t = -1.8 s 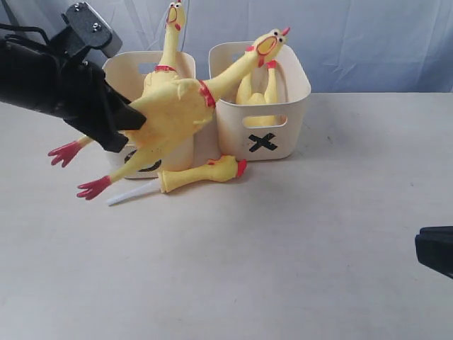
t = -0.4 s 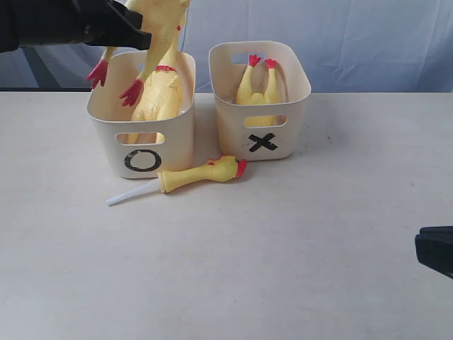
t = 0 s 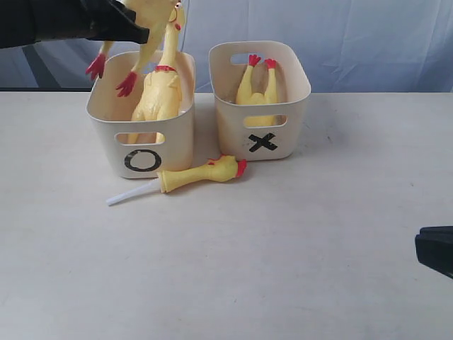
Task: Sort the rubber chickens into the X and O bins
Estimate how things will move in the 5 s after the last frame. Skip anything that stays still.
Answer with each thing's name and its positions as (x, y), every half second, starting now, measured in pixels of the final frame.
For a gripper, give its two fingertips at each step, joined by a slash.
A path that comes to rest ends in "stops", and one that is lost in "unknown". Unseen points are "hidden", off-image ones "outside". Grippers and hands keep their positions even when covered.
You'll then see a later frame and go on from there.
yellow rubber chicken: (148, 14) (155, 37) (155, 36) (160, 40) (156, 35) (151, 31) (143, 31) (136, 32) (130, 46) (126, 59) (126, 67)
robot's left gripper: (124, 11)/(136, 16) (135, 43)/(146, 46) (135, 44)/(146, 46) (141, 48)/(152, 51) (139, 43)/(150, 46) (122, 29)/(133, 34) (116, 23)/(127, 24) (119, 40)/(130, 39) (117, 61)/(128, 60) (113, 75)/(123, 72) (114, 80)/(124, 77)
robot's right gripper: (413, 244)/(413, 244) (413, 244)/(413, 244) (413, 242)/(413, 242) (417, 199)/(417, 199) stops

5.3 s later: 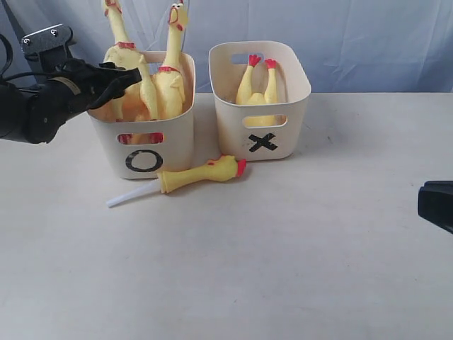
robot's left gripper: (108, 80)/(130, 75) (102, 54)/(130, 49) (125, 31)/(128, 32) (121, 78)/(123, 80) (128, 141)/(143, 164) (128, 187)/(140, 207) (134, 188)/(146, 207) (157, 200)/(167, 219) (177, 207)/(183, 229) (195, 160)/(203, 182) (203, 148)/(211, 170)

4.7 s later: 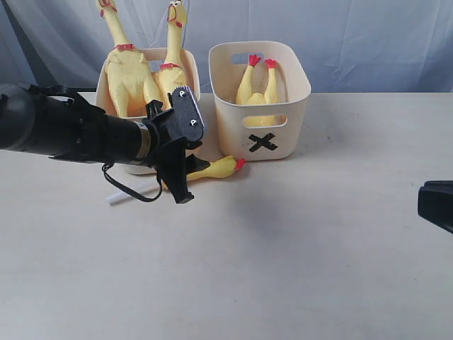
robot's left gripper: (199, 146)/(207, 168) (200, 153)/(209, 174) (193, 169)/(200, 190) (193, 177)/(198, 198) (207, 166)/(210, 187) (208, 169)/(210, 190) (212, 166)/(213, 187) (211, 165)/(212, 185) (203, 165)/(206, 185) (205, 170)/(206, 181) (199, 174)/(200, 183)

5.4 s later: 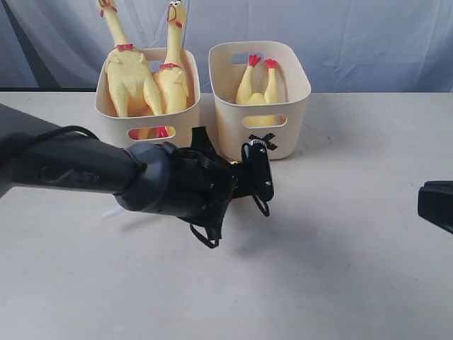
rubber chicken head with white tube: (193, 181) (206, 176) (225, 137) (251, 44) (237, 38) (189, 21) (157, 12) (162, 7) (166, 2) (189, 12) (214, 23)
robot's left gripper: (208, 175)/(209, 185) (207, 183)/(211, 194) (254, 114)/(262, 123) (268, 3)/(279, 11) (260, 6)/(270, 13) outside outside outside outside outside outside

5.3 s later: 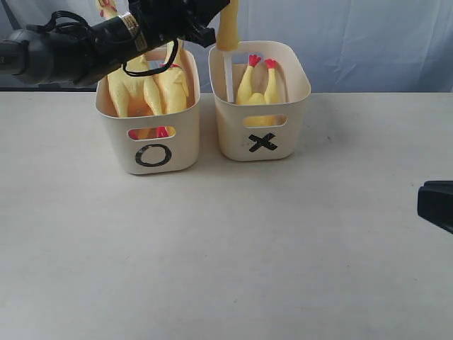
rubber chicken head with white tube: (229, 30) (232, 47) (258, 88) stops
robot's left gripper: outside (231, 16)/(237, 20) (225, 13)/(240, 22) (224, 7)/(238, 18) (206, 26)/(206, 26) (159, 49)/(159, 49) (79, 109)/(79, 109) (69, 219)/(69, 219) outside outside outside
robot's right gripper: (416, 196)/(416, 196) (416, 196)/(416, 196) (416, 196)/(416, 196) (416, 196)/(416, 196) (416, 196)/(416, 196) (416, 196)/(416, 196) (416, 196)/(416, 196) (416, 196)/(416, 196) (415, 196)/(415, 196) (415, 196)/(415, 196) outside

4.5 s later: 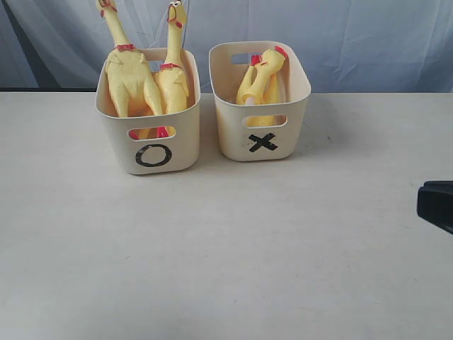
robot's right gripper: (415, 196)/(415, 196) outside outside outside outside outside outside outside outside outside outside

